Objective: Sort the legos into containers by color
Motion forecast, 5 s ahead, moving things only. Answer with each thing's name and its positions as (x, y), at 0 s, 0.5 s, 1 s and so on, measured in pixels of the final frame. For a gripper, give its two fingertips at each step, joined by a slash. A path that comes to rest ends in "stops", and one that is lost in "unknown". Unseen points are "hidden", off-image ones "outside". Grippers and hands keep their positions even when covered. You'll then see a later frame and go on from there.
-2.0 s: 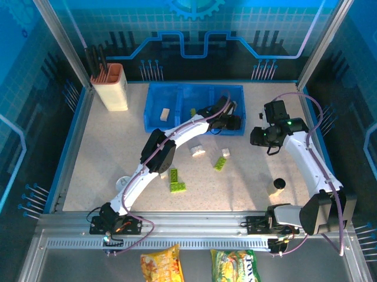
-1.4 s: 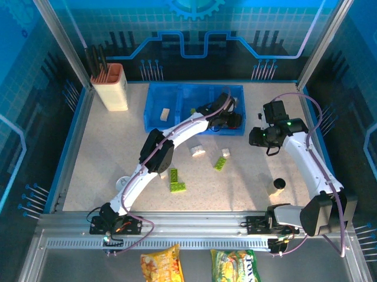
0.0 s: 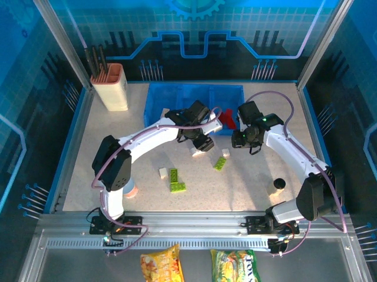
curved white lego brick: (198, 151) (198, 151) (198, 151) (198, 151) (198, 151) (197, 149) (189, 142) (173, 128) (162, 114) (158, 107) (157, 111)
robot's left gripper: (204, 137)/(210, 146) (197, 145)/(201, 153) (195, 145)/(200, 154) (195, 146)/(199, 153) (195, 148)/(199, 154) (195, 148)/(198, 153) (189, 140)/(193, 144) (172, 127)/(177, 128) (160, 110)/(166, 111) (155, 105)/(161, 107) (154, 109)/(159, 110)

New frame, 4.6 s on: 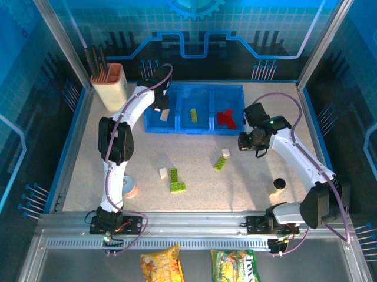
curved white lego brick: (158, 106) (157, 111) (158, 115) stops
green lego brick: (220, 163) (220, 163) (220, 163) (220, 163) (220, 163) (220, 163) (220, 163) (220, 163) (220, 163) (219, 164) (210, 155)
robot's left gripper: (155, 104)/(160, 106) (154, 109)/(159, 111) (155, 113)/(161, 115) (155, 114)/(162, 116) (154, 113)/(162, 114) (143, 122)/(151, 122) (142, 124)/(151, 124) (139, 132)/(147, 133) stops
robot's right gripper: (243, 146)/(250, 146) (243, 145)/(251, 144) (243, 145)/(251, 144) (242, 143)/(250, 143) (237, 144)/(245, 143) (229, 147)/(237, 146) (217, 156)/(226, 157) (217, 160)/(227, 162) (216, 164)/(225, 166) (216, 165)/(223, 166) (207, 155)/(213, 155)

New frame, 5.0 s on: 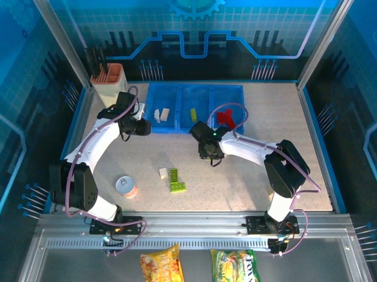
green lego brick: (210, 154) (201, 136) (201, 121) (202, 116) (205, 115) (206, 115) (206, 115) hidden (206, 115) stops
robot's left gripper: (139, 129)/(148, 130) (140, 129)/(148, 130) (140, 129)/(148, 130) (140, 129)/(148, 130) (141, 129)/(149, 130) (142, 130)/(150, 130) (143, 131)/(152, 130) (160, 146)/(170, 145) (169, 166)/(178, 166) (170, 177)/(180, 177) (171, 179)/(180, 179)
robot's right gripper: (206, 154)/(213, 154) (198, 136)/(205, 136) (198, 119)/(204, 119) (197, 115)/(202, 113) (198, 113)/(205, 111) (196, 113)/(204, 110) (199, 119)/(207, 117) (210, 133)/(218, 131) (216, 141)/(225, 139) stops

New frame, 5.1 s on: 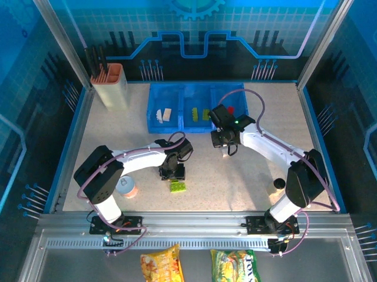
green lego brick: (174, 176) (178, 171) (184, 163) (190, 145) (195, 123) (198, 113) (199, 112) (199, 113) stops
robot's left gripper: (171, 179)/(180, 179) (172, 179)/(179, 179) (179, 168)/(186, 168) (188, 147)/(195, 148) (189, 123)/(196, 123) (197, 113)/(203, 112) (198, 113)/(204, 113) (195, 115)/(202, 114) (194, 114)/(202, 114) (193, 107)/(201, 107) (176, 129)/(185, 129)
robot's right gripper: (217, 141)/(225, 140) (218, 141)/(226, 139) (224, 140)/(232, 139) (235, 144)/(244, 143) (241, 145)/(249, 144) (243, 146)/(252, 145) (243, 146)/(252, 146) (243, 146)/(252, 146) (244, 146)/(252, 146) (240, 146)/(249, 146) (235, 147)/(243, 146)

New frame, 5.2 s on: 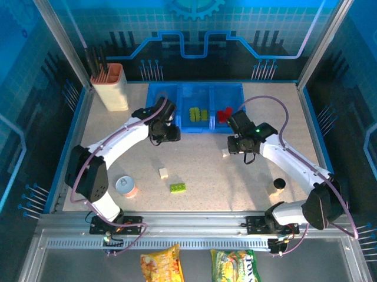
small white lego brick: (163, 173) (163, 173) (163, 173) (163, 173) hidden hidden hidden hidden (167, 115) (169, 115) (171, 120)
robot's left gripper: (168, 139)/(177, 138) (160, 165)/(170, 164) (158, 173)/(169, 172) (159, 175)/(168, 174) (160, 175)/(167, 174) (158, 168)/(166, 167) (155, 143)/(163, 142) (159, 121)/(166, 121) (164, 115)/(170, 115) (167, 115)/(173, 114) (166, 117)/(174, 116)
robot's right gripper: (233, 147)/(241, 146) (231, 147)/(239, 147) (231, 148)/(238, 147) (231, 148)/(238, 147) (231, 148)/(238, 147) (232, 148)/(239, 147) (235, 148)/(243, 147) (239, 151)/(246, 150) (241, 151)/(248, 151) stops

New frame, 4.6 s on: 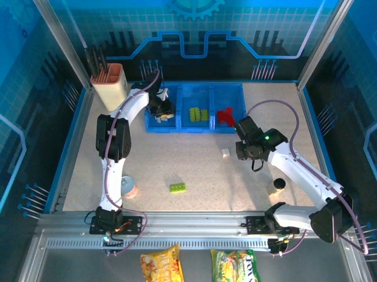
green lego brick: (178, 187) (178, 187) (178, 187) (178, 187) (178, 187) (178, 187) (178, 188) (178, 190) (178, 191) (181, 175) (188, 151)
robot's left gripper: (167, 115)/(173, 114) (166, 117)/(174, 116) (165, 115)/(172, 114) (158, 122)/(165, 120) (138, 126)/(146, 124) (133, 132)/(141, 130) stops
robot's right gripper: (242, 152)/(250, 151) (243, 152)/(251, 151) (242, 151)/(250, 151) (233, 152)/(240, 151) (201, 168)/(206, 162) (187, 188)/(186, 177) (181, 194)/(179, 183) (182, 195)/(180, 186) (182, 194)/(180, 187) (183, 180)/(183, 173) (189, 156)/(193, 151)

